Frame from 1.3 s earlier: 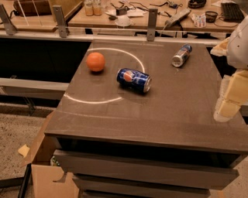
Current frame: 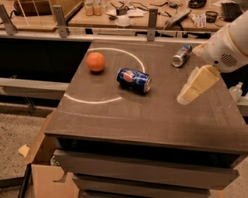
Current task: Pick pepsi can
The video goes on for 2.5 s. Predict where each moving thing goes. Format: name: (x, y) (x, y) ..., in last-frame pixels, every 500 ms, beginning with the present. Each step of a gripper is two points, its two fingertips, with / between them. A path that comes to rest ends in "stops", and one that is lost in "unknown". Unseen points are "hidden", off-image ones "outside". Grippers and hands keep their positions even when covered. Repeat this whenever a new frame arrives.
robot gripper: (181, 101)/(194, 51) (158, 100)/(174, 56) (141, 99)/(160, 61) (135, 96)/(149, 65) (134, 91)/(144, 68) (135, 88)/(142, 69)

